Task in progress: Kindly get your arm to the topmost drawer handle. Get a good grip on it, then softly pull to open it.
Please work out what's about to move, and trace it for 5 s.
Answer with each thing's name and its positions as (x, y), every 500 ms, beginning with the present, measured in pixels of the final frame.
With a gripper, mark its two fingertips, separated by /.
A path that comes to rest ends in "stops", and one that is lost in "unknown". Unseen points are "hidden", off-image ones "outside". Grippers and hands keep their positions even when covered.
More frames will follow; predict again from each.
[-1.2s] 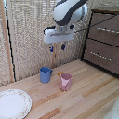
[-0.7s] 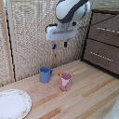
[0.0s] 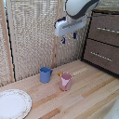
gripper: (73, 38)/(64, 42) (75, 37)/(66, 43) (75, 38)/(68, 46) (76, 37)/(69, 45) (80, 33)/(74, 43) (88, 28)/(82, 39) (95, 24)/(88, 35) (101, 24)/(95, 35) (108, 23)/(101, 34) (109, 23)/(103, 34) (113, 24)/(107, 35)

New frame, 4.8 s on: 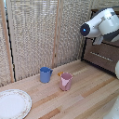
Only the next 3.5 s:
brown fabric drawer: (109, 29) (109, 29) (109, 29) (108, 30) (106, 31) (104, 33) (99, 36) (99, 37)
gripper: (112, 23)/(106, 34) (112, 27)/(107, 37) (111, 29)/(107, 39) (111, 29)/(109, 32) (106, 31)/(105, 33) (100, 33)/(99, 35) (95, 38)/(94, 40) (95, 37)/(93, 44)

